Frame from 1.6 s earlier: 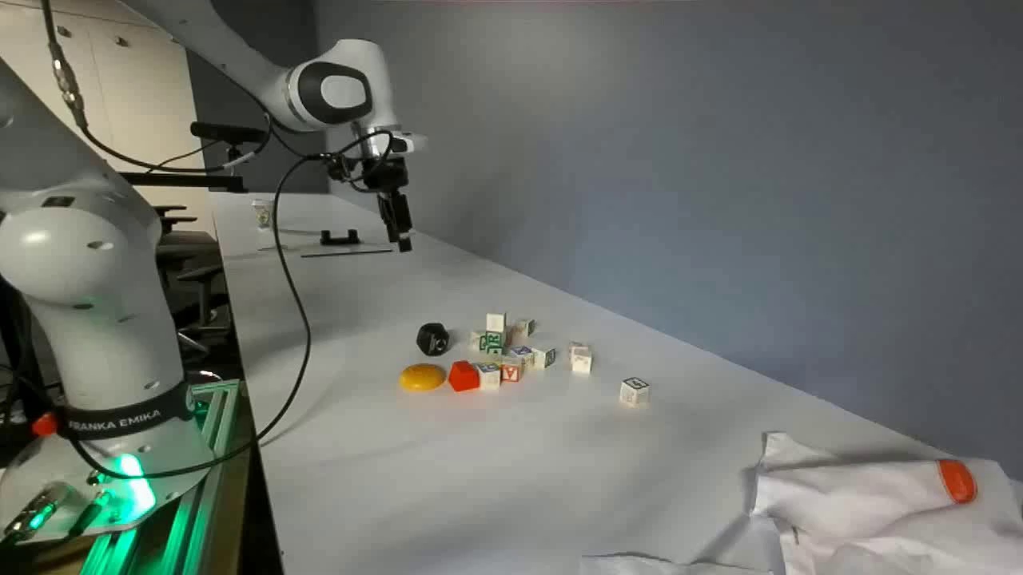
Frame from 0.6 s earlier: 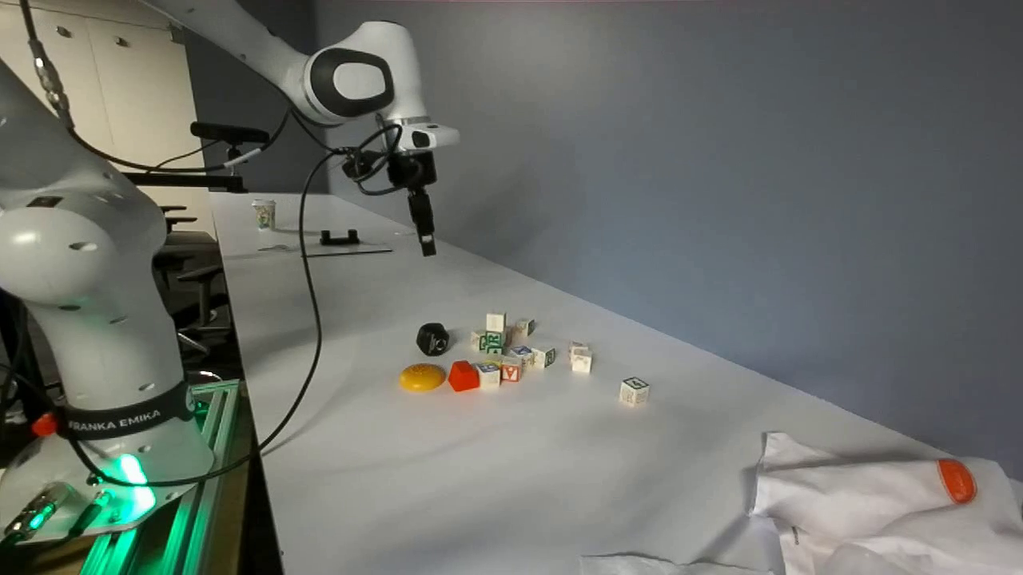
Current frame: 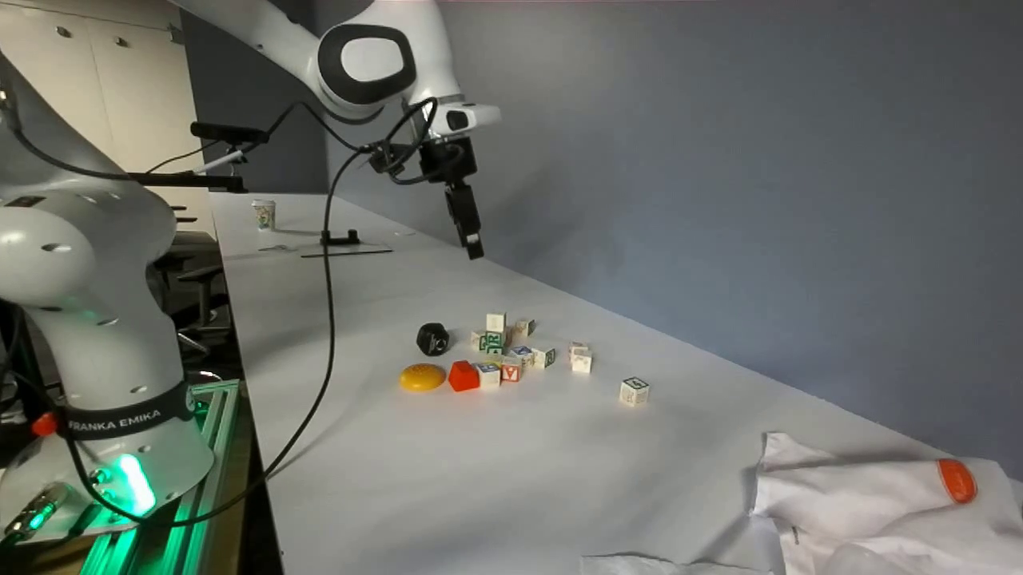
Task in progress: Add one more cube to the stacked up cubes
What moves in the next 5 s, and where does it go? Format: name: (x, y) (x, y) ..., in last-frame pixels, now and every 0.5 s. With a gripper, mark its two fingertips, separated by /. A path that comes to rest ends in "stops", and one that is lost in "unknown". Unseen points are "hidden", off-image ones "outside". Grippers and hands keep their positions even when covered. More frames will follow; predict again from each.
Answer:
wooden alphabet cube: (635, 391) (635, 391) (635, 391) (635, 391) (635, 391) (635, 391) (635, 391) (635, 391) (635, 391) (635, 391) (631, 369)
gripper: (478, 257)/(470, 246) (515, 283)/(499, 267) (526, 283)/(510, 268) (581, 312)/(552, 297) (621, 349)/(583, 334) (640, 391)/(601, 371) (648, 395)/(612, 369) (651, 393)/(611, 369) (647, 393)/(611, 372) (637, 397)/(617, 385) (639, 381)/(624, 373)

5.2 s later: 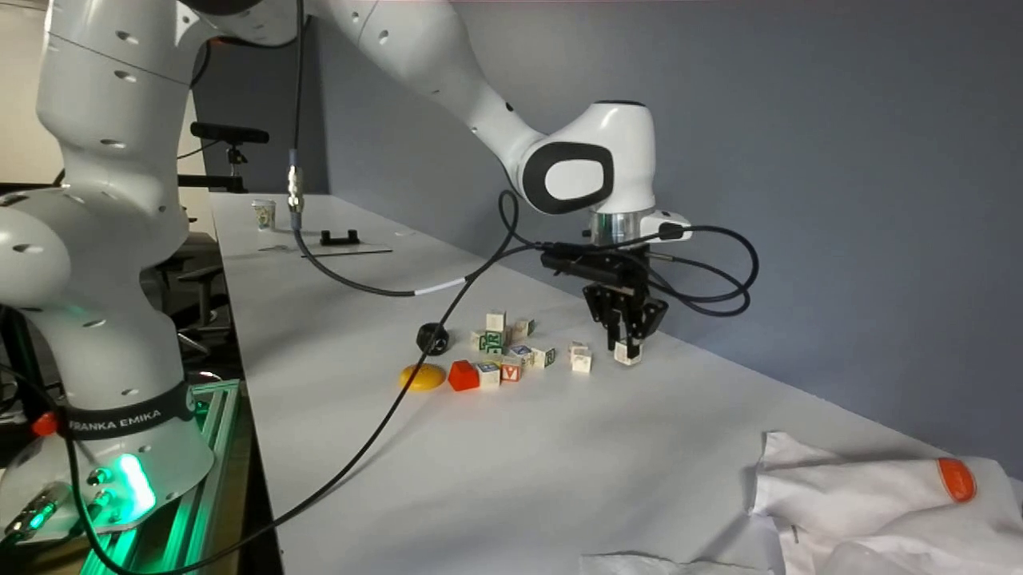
wooden alphabet cube: (628, 353) (568, 296) (551, 285) (536, 278) (519, 274) (503, 276) (488, 281) (487, 287) (492, 291) (495, 293) (499, 298)
gripper: (631, 356)/(615, 350) (578, 297)/(560, 294) (560, 289)/(541, 286) (545, 277)/(526, 275) (528, 272)/(510, 271) (516, 273)/(498, 272) (495, 282)/(478, 280) (496, 288)/(478, 288) (504, 289)/(486, 289) (503, 291)/(485, 292) (509, 298)/(491, 298)

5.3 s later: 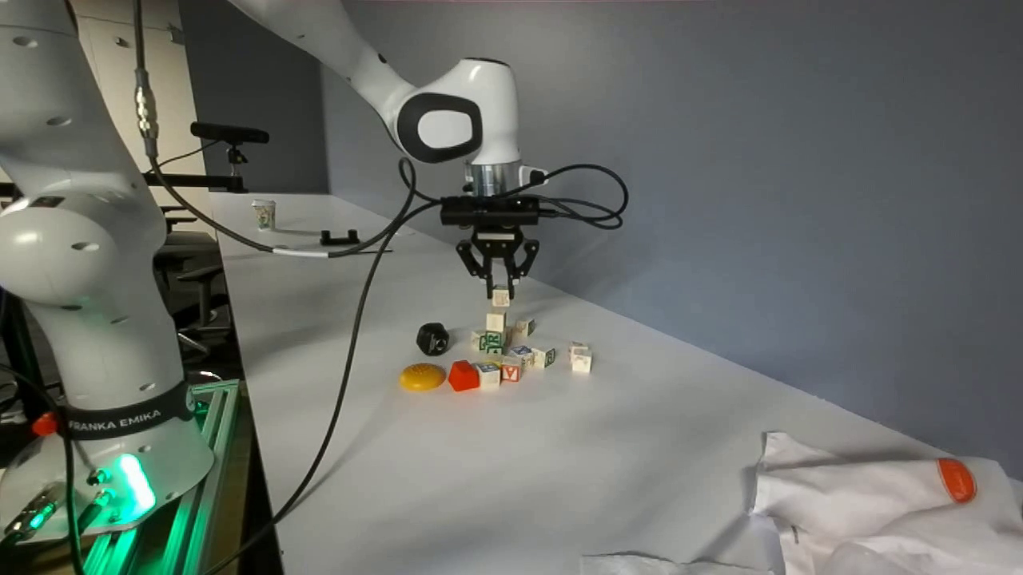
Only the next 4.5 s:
gripper: (510, 297)/(492, 297) (504, 296)/(486, 295) (505, 296)/(487, 295) (505, 298)/(487, 297) (504, 303)/(486, 301) (505, 304)/(487, 303) (511, 304)/(480, 301) (519, 291)/(470, 287) (501, 265)/(456, 254) (473, 256)/(441, 244)

